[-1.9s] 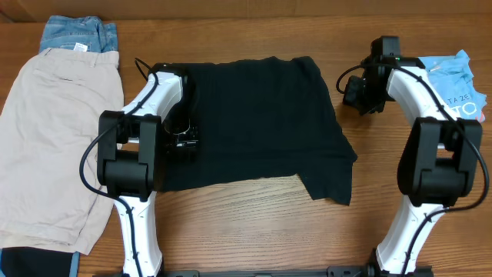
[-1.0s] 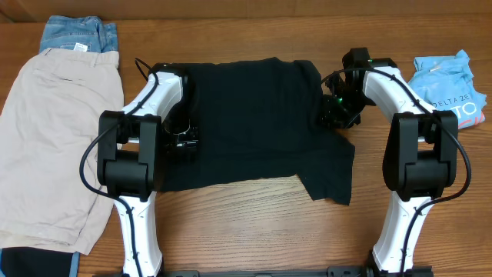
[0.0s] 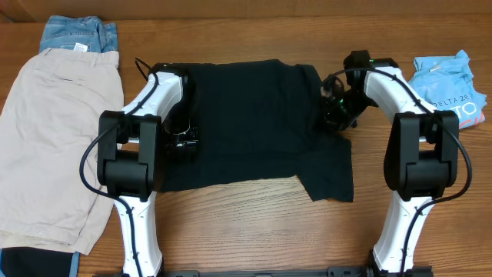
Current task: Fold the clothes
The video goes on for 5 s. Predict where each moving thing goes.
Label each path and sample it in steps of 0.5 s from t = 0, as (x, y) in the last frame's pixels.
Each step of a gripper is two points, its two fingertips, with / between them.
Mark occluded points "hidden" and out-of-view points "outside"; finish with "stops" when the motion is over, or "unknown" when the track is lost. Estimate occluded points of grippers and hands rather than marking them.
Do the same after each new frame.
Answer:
black t-shirt: (251, 125) (256, 124) (253, 125) (252, 124) (253, 124) (253, 124) (258, 124) (264, 124) (264, 122) stops
robot's left gripper: (174, 162)/(188, 161) (174, 162)/(188, 161) (173, 161)/(182, 160) (166, 123)/(192, 118) (175, 107)/(197, 101) (178, 86)/(199, 79) (184, 94)/(195, 90) (187, 95)/(187, 95) stops
robot's right gripper: (316, 129)/(316, 129) (354, 115)/(357, 116) (359, 110)/(366, 113) (341, 69)/(354, 72) (321, 59)/(336, 60) (307, 72)/(320, 72) (311, 81)/(311, 81) (334, 74)/(335, 74) (324, 75)/(324, 75) (334, 49)/(335, 49) (343, 65)/(364, 63)

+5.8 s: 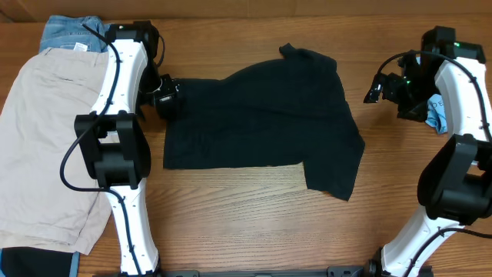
black t-shirt: (269, 120) (269, 120) (269, 120) (267, 119) (267, 118) (266, 118) (266, 118) (261, 116) (257, 115) stops
robot's left gripper: (146, 119)/(179, 108) (176, 88)/(176, 88) (183, 95)/(183, 95) (181, 72)/(182, 72) (180, 61)/(180, 61) (181, 73)/(181, 73) (184, 67)/(185, 67) (156, 68)/(159, 66) (151, 65)/(170, 57) (172, 85)/(194, 80) (182, 134)/(201, 132)
robot's right gripper: (364, 103)/(396, 116) (364, 105)/(390, 116) (374, 110)/(379, 112) (374, 111)/(379, 114) (374, 111)/(379, 114) (374, 111)/(379, 113) (374, 112)/(379, 114) (367, 109)/(386, 118) (361, 109)/(392, 123) (359, 121)/(391, 138) (364, 130)/(399, 146)

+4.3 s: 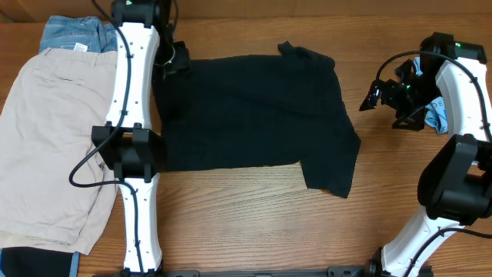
black t-shirt: (257, 115) (257, 115) (257, 115) (257, 115) (257, 115) (257, 115) (253, 117) (249, 119) (244, 123) (244, 122) (248, 118)
robot's left gripper: (165, 82)/(186, 76) (185, 114)/(204, 111) (174, 140)/(195, 139) (179, 155)/(200, 150) (167, 169)/(187, 158) (177, 168)/(178, 167) (164, 170)/(164, 170) (159, 177)/(159, 177) (154, 182)/(154, 182) (154, 181)/(154, 181) (151, 166)/(151, 166)
robot's right gripper: (360, 111)/(392, 127) (361, 128)/(394, 144) (365, 137)/(400, 152) (351, 151)/(382, 169) (350, 153)/(379, 171) (349, 154)/(379, 172) (348, 160)/(378, 179) (335, 171)/(364, 189) (326, 168)/(346, 177) (324, 175)/(324, 176) (355, 149)/(355, 150)

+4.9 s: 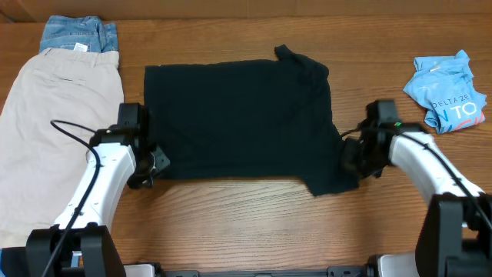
black t-shirt: (245, 122) (253, 114) (258, 118) (258, 122) (258, 122) stops
robot's left gripper: (153, 175)/(153, 175) (146, 151)/(146, 151) (140, 151)/(140, 150) (141, 142)/(141, 142) (153, 136)/(153, 136) (160, 135)/(160, 135) (152, 141)/(168, 131) (166, 139)/(175, 133) (177, 140)/(187, 135) (184, 150)/(193, 147) (187, 147)/(188, 147)
robot's right gripper: (343, 167)/(343, 167) (372, 136)/(372, 136) (384, 143)/(384, 143) (384, 135)/(384, 135) (371, 133)/(371, 133) (361, 132)/(361, 132) (352, 125)/(362, 127) (360, 143)/(376, 149) (350, 160)/(366, 166) (353, 158)/(358, 160) (373, 147)/(374, 148)

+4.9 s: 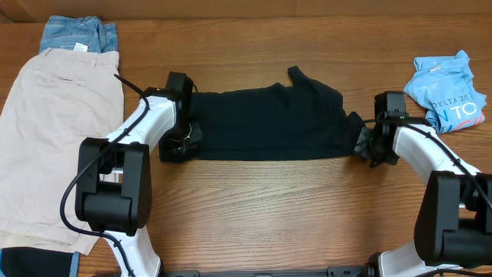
robot's left gripper: (185, 148)/(189, 147) (188, 147)/(188, 147) (187, 147)/(188, 147) (185, 148)/(185, 148) (160, 99)/(180, 90) (140, 95)/(158, 85) (156, 100)/(172, 92) (150, 95)/(167, 87) (150, 95)/(166, 87) (159, 94)/(162, 92) (159, 102)/(159, 102)
robot's right gripper: (369, 152)/(371, 153) (389, 134)/(399, 137) (386, 145)/(397, 148) (364, 99)/(373, 101) (339, 82)/(357, 82) (332, 85)/(352, 84) (331, 88)/(351, 87) (331, 88)/(351, 87) (331, 88)/(351, 87) (332, 89)/(351, 88) (333, 85)/(352, 84)

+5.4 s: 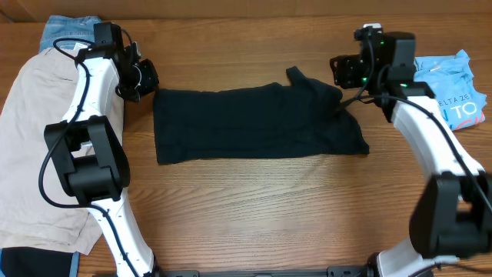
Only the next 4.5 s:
black t-shirt: (260, 122) (260, 122) (260, 122) (260, 122) (261, 117) (262, 113) (266, 120) (273, 127) stops
robot's left gripper: (156, 88)/(156, 87) (158, 89)/(158, 89) (158, 89)/(158, 89) (158, 89)/(158, 89) (158, 89)/(158, 89) (152, 88)/(152, 88) (153, 99)/(153, 99) (173, 118)/(173, 117) (162, 125)/(162, 125) (159, 117)/(159, 117)
robot's right gripper: (329, 64)/(349, 61) (296, 70)/(312, 65) (296, 83)/(313, 78) (312, 80)/(312, 80) (315, 78)/(315, 78) (332, 73)/(332, 73) (343, 94)/(343, 94) (347, 112)/(347, 112) (348, 116)/(348, 116) (348, 120)/(348, 120)

